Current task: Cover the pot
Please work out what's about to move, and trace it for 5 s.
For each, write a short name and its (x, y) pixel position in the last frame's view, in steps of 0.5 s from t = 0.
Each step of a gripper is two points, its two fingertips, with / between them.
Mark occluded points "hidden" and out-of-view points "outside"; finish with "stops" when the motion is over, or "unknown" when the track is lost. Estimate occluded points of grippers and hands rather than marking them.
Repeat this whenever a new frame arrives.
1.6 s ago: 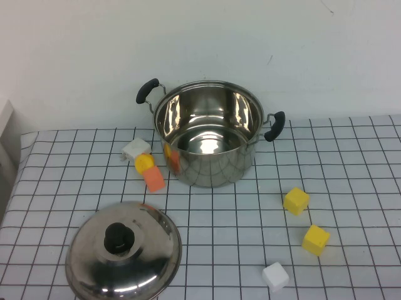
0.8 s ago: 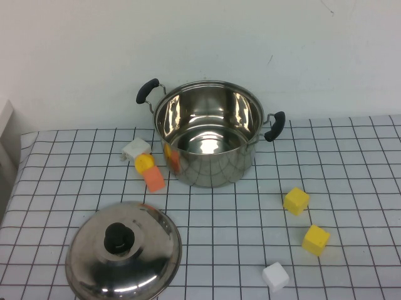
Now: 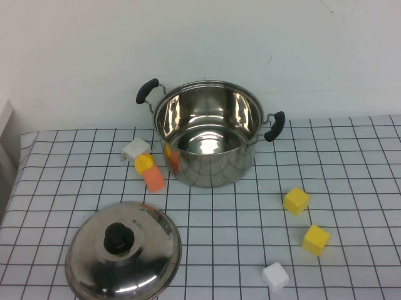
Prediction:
steel lid with black knob: (124, 252) (124, 252) (124, 252) (124, 252) (124, 252) (126, 251) (133, 250) (142, 248) (144, 247) (144, 247) (137, 220)
robot's left gripper: outside outside outside (18, 124)/(19, 124) (78, 164)/(79, 163) (96, 215)/(123, 218) (111, 236)/(139, 241) (115, 233)/(143, 238) (124, 227)/(151, 232) (130, 219)/(157, 223) (129, 208)/(145, 210)

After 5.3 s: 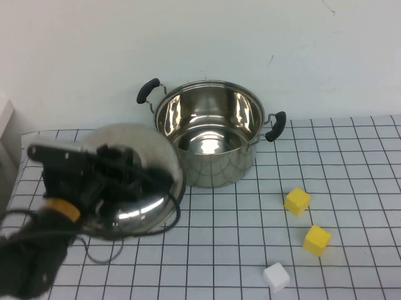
steel lid with black knob: (126, 180) (157, 97) (206, 92) (210, 107) (210, 110) (210, 112) (213, 116) (215, 117) stops
robot's left gripper: (111, 147)/(129, 149) (150, 58)/(168, 59) (208, 55)/(223, 58) (213, 74)/(227, 76) (210, 78)/(224, 79) (210, 79)/(224, 81) (220, 86)/(234, 89) (217, 82)/(238, 86) outside outside (7, 147)/(7, 148)

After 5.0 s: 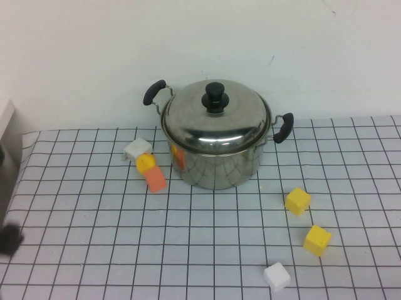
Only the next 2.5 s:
robot's left gripper: (7, 147)/(7, 148) (22, 256)/(23, 256) (21, 263)/(21, 263) outside outside outside

